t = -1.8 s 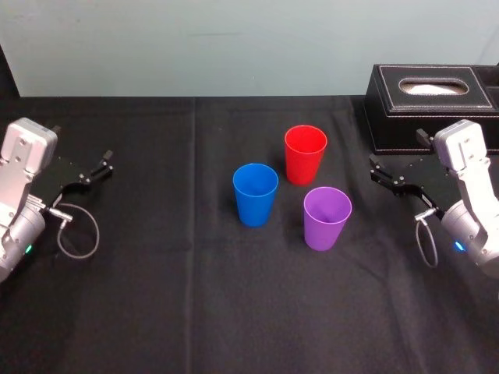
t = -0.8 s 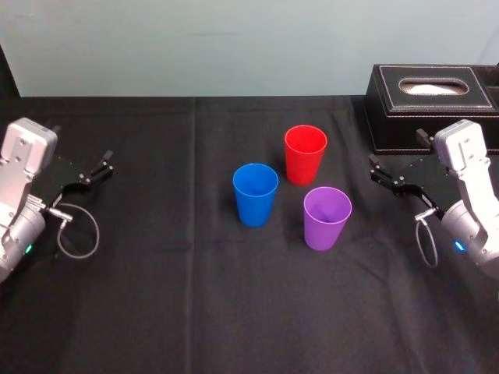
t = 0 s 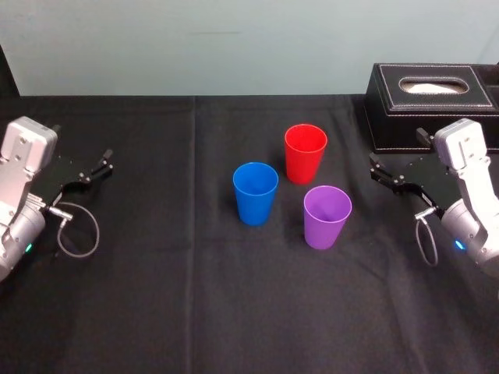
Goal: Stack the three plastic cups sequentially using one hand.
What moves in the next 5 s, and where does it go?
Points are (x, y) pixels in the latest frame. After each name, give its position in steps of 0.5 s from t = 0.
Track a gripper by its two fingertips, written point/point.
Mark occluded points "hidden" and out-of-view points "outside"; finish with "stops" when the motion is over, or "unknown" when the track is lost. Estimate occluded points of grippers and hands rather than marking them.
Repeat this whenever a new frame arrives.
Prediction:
robot's right gripper: (373, 152)/(416, 130) (373, 152)/(416, 130) (378, 150)/(422, 128) (377, 173)/(420, 148) (363, 213)/(402, 184) (338, 229)/(375, 199) (322, 225)/(358, 197) (311, 215)/(347, 190) (304, 216)/(340, 190) (300, 215)/(336, 188) (297, 212)/(333, 185)

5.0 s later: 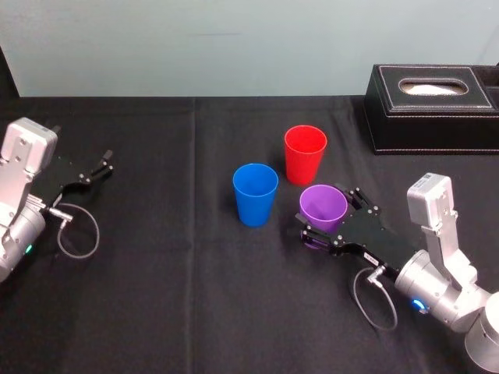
purple plastic cup: (322, 215) (322, 215) (322, 215) (322, 212) (323, 195) (320, 144) (319, 110) (316, 106) (313, 109) (311, 114) (311, 119)
robot's right gripper: (297, 212)/(333, 185) (297, 212)/(333, 185) (299, 209)/(328, 187) (301, 207)/(327, 187) (301, 190)/(329, 170) (297, 129)/(327, 111) (296, 95)/(326, 80) (295, 93)/(324, 78) (291, 99)/(319, 83) (291, 103)/(319, 87) (291, 106)/(319, 91)

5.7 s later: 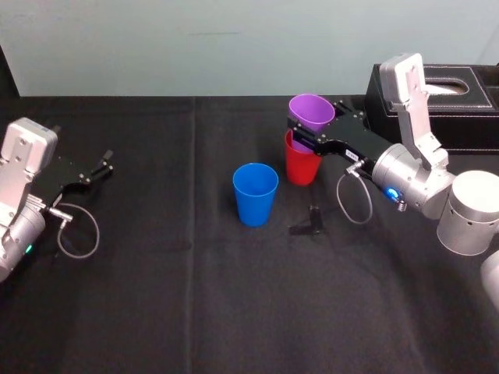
purple plastic cup: (310, 125) (309, 129) (309, 132) (309, 135) (309, 138) (308, 141) (307, 144) (305, 148) stops
robot's right gripper: (290, 113)/(317, 99) (291, 119)/(317, 105) (290, 123)/(317, 109) (289, 124)/(315, 109) (290, 125)/(318, 110) (287, 129)/(314, 115) (285, 131)/(317, 113) (283, 130)/(320, 109) (291, 118)/(331, 96) (306, 153)/(345, 126) (299, 203)/(335, 170)

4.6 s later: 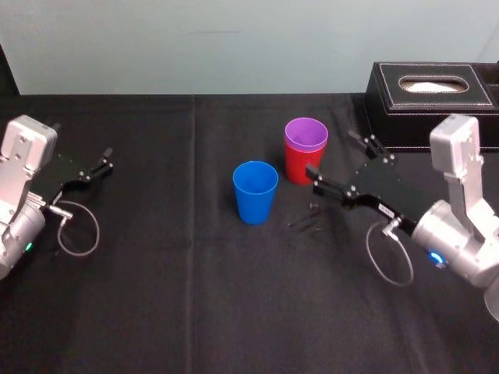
blue plastic cup: (255, 193) (255, 193) (255, 193) (255, 193) (255, 193) (255, 192) (254, 192) (254, 192) (254, 192) (255, 192) (259, 179)
robot's right gripper: (307, 163)/(345, 134) (295, 212)/(330, 179) (264, 218)/(297, 186) (245, 204)/(279, 175) (235, 192)/(269, 165) (230, 188)/(265, 162) (228, 188)/(262, 161) (228, 186)/(263, 160) (228, 185)/(263, 159) (230, 183)/(260, 160) (231, 181)/(258, 162)

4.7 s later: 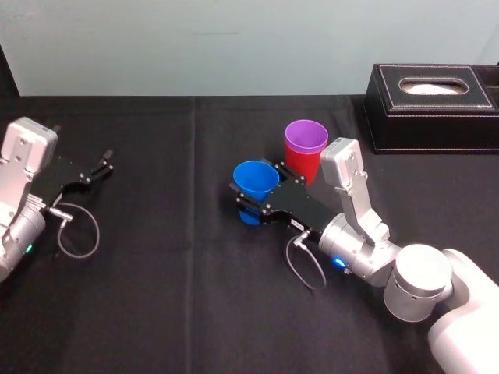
blue plastic cup: (255, 191) (262, 172) (270, 153) (293, 114) (319, 94) (324, 95) (319, 101) (315, 108) (313, 119) (311, 129) (310, 134)
robot's right gripper: (231, 182)/(259, 161) (232, 181)/(258, 161) (239, 158)/(266, 139) (266, 101)/(295, 82) (294, 79)/(323, 63) (299, 78)/(328, 64) (294, 86)/(323, 71) (291, 94)/(319, 78) (290, 100)/(318, 85) (289, 117)/(316, 101) (286, 119)/(313, 103)

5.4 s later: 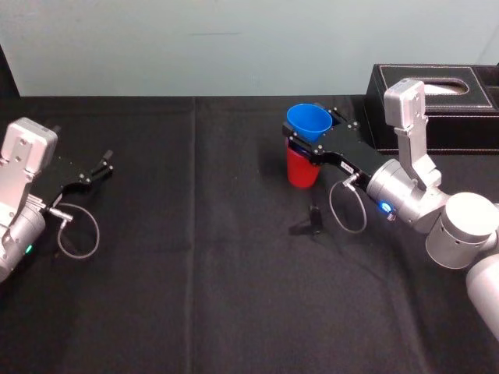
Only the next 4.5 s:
blue plastic cup: (308, 136) (307, 139) (307, 142) (307, 144) stops
robot's right gripper: (285, 121)/(312, 105) (283, 125)/(310, 108) (283, 125)/(310, 109) (280, 127)/(315, 105) (291, 119)/(330, 95) (321, 151)/(366, 130) (326, 179)/(372, 161) stops

